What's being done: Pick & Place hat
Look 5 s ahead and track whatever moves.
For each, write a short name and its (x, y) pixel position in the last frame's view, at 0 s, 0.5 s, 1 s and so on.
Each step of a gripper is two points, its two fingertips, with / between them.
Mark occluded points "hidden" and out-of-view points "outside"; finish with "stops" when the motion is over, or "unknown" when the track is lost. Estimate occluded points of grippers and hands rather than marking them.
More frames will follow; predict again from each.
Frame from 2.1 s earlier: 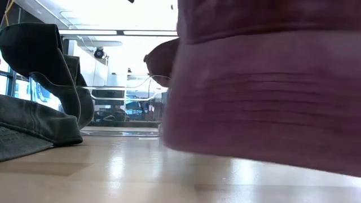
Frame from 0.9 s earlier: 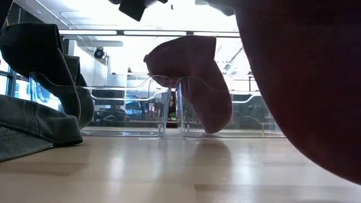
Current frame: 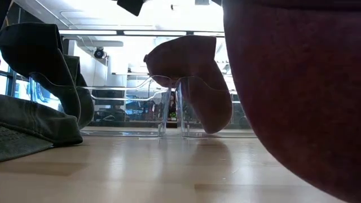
maroon baseball cap: (307, 65) (310, 65) (353, 8) (314, 33) (275, 57) (249, 66) (231, 64) (216, 63) (213, 61) (209, 63) (207, 64)
left gripper: outside outside outside outside (156, 36)/(160, 32) (155, 33)/(159, 29) (154, 30)/(158, 26) (152, 27)/(157, 22) (153, 26)/(158, 21) (156, 21)/(161, 16) (162, 23)/(166, 19)
right gripper: outside outside outside outside (243, 31)/(251, 35) (232, 29)/(240, 33) (213, 26)/(221, 30) (198, 23)/(206, 26) (193, 19)/(201, 23) (188, 18)/(198, 22) (173, 12)/(188, 21)

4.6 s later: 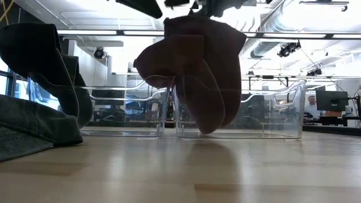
maroon baseball cap: (209, 65) (207, 64) (206, 67) (205, 69) (205, 71) (205, 72) (205, 72) (205, 72) (205, 72) hidden hidden
dark green baseball cap: (25, 127) (25, 127) (25, 127) (25, 127) (25, 127) (25, 127) (25, 127) (30, 132) (94, 123) (180, 99) (180, 103)
left gripper: (158, 19)/(162, 14) (163, 25)/(167, 20) (158, 44)/(164, 40) (151, 61)/(158, 57) (152, 48)/(157, 44) outside outside outside (8, 121)/(20, 116) outside outside
right gripper: (186, 18)/(197, 23) (170, 11)/(185, 21) (164, 17)/(179, 26) (185, 27)/(197, 32) (191, 30)/(202, 35) outside outside outside outside outside (293, 73)/(310, 76)

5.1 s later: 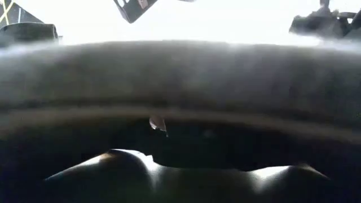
dark green baseball cap: (180, 104) (203, 130) (271, 85) (270, 27) (289, 1) (284, 3) hidden (336, 6) (325, 31) (330, 46) (328, 41)
right gripper: (293, 73)/(310, 76) (307, 99)/(322, 104) outside outside outside outside outside outside outside outside outside

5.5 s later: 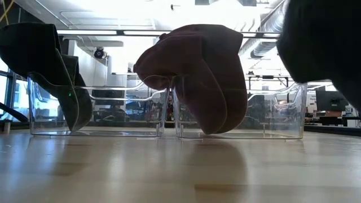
dark green baseball cap: (327, 37) (201, 3) (120, 21) (118, 53) (112, 25) (111, 19) (116, 20) (117, 27) (131, 22) (124, 31) (95, 47)

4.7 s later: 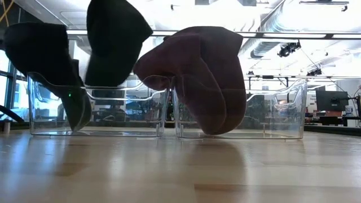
dark green baseball cap: (116, 38) (79, 52) (58, 52) (53, 53) (50, 54) stops
left gripper: outside (61, 20)/(69, 16) (44, 20)/(53, 16) (36, 19)/(47, 15) (32, 17)/(45, 14) outside outside outside (115, 32)/(118, 28) (100, 34)/(103, 29) (81, 33)/(85, 28)
right gripper: outside (109, 7)/(115, 15) (90, 12)/(94, 20) (86, 15)/(90, 22) (88, 18)/(92, 24) (149, 13)/(153, 19) (225, 7)/(229, 12) (288, 7)/(291, 12) (292, 33)/(295, 38) (288, 45)/(291, 50) (288, 45)/(291, 49)

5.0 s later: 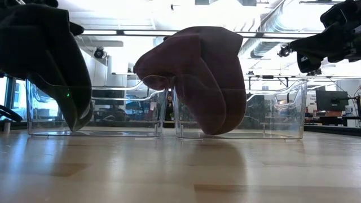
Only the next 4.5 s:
left gripper: (81, 33)/(85, 28) (81, 40)/(84, 35) (80, 47)/(83, 43) (79, 47)/(81, 43) (80, 46)/(83, 42) (82, 46)/(85, 42) (84, 46)/(86, 42) stops
right gripper: (288, 45)/(291, 49) (288, 45)/(291, 49) (288, 45)/(291, 49) (288, 45)/(291, 49) (288, 45)/(291, 49) (288, 45)/(291, 49) (288, 45)/(291, 49) (288, 45)/(291, 49) (292, 41)/(294, 46) (294, 39)/(297, 44)

